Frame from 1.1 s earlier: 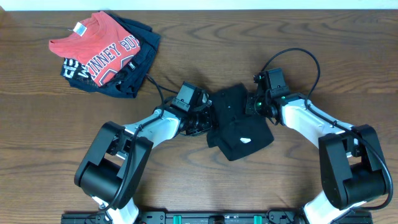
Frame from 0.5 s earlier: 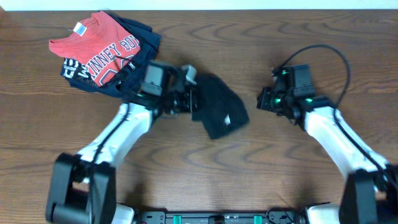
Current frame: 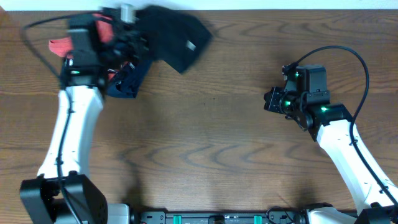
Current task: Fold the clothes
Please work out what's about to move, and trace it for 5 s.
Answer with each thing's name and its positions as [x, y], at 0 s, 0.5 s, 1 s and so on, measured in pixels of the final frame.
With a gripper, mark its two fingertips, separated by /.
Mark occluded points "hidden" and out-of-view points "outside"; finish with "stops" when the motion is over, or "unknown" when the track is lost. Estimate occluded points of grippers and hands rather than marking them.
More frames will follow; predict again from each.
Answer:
black folded garment: [173, 37] [133, 40] [107, 41] stops
robot's left gripper: [147, 29]/[147, 29] [95, 30]/[95, 30] [85, 72]/[100, 56] [78, 66]/[98, 58] [122, 100]/[158, 113] [124, 94]/[159, 107] stops
robot's right gripper: [265, 97]/[265, 97] [266, 103]/[266, 103] [266, 106]/[266, 106] [266, 101]/[268, 102] [272, 83]/[304, 77] [269, 95]/[300, 89] [275, 100]/[311, 80] [268, 144]/[299, 123] [260, 145]/[289, 125] stops

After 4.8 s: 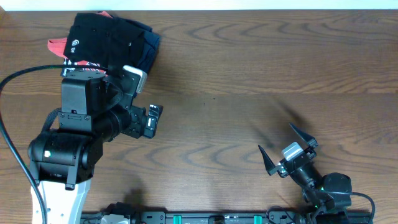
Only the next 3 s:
robot's left gripper: [125, 94]/[160, 107] [106, 73]/[147, 88] [88, 104]/[131, 111] [93, 122]/[133, 126] [109, 123]/[143, 127] [113, 123]/[146, 128] [113, 123]/[146, 128]

